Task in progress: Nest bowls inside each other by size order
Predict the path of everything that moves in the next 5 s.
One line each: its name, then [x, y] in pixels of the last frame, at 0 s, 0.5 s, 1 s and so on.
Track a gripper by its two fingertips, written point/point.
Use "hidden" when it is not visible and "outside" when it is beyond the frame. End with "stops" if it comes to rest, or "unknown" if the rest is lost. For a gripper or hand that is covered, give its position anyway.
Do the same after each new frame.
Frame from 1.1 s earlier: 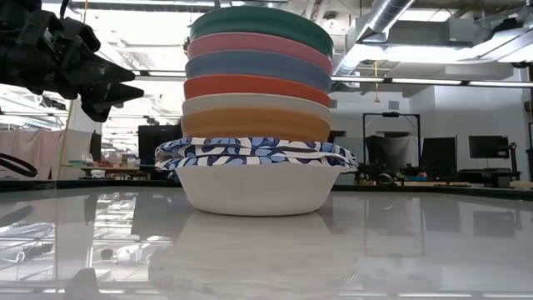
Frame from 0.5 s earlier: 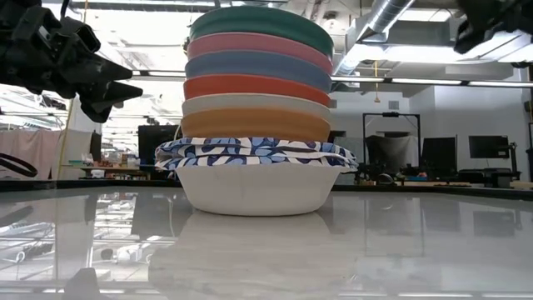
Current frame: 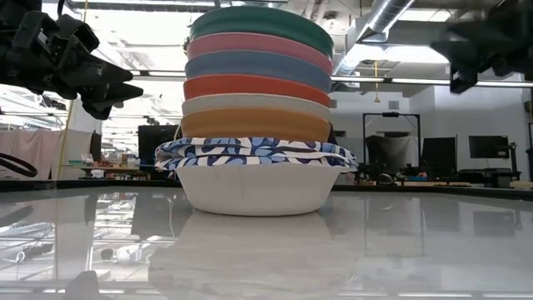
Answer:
robot's right gripper: [442, 32]/[426, 49] [430, 80]/[418, 90] [419, 102]/[411, 109] stops

